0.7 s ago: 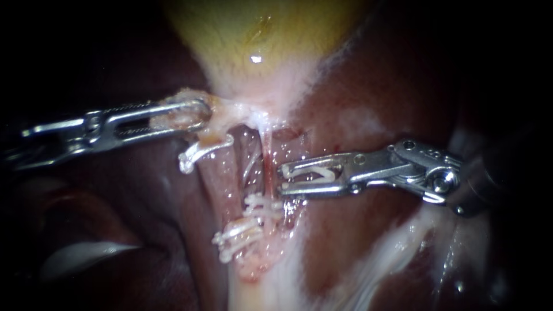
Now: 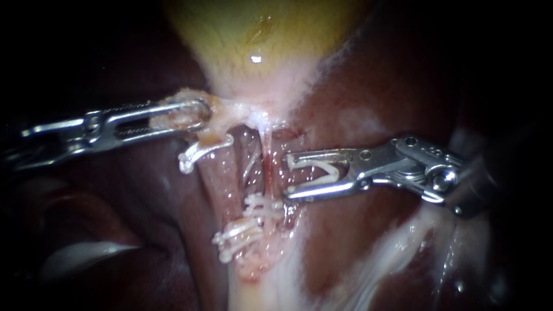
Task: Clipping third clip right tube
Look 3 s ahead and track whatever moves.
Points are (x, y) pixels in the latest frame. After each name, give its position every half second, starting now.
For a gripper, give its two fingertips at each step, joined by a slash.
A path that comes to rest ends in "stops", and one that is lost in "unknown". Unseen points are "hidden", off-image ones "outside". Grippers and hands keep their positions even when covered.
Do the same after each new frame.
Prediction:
white polymer clip: (312, 174) (299, 168) (286, 170) (273, 171) (265, 172) (261, 171) (262, 165)
right gripper: (287, 159)/(285, 195) (274, 152)/(271, 188) (260, 153)/(258, 192) (245, 155)/(244, 195) (236, 157)/(235, 195) (232, 160)/(230, 190) (232, 162)/(231, 174)

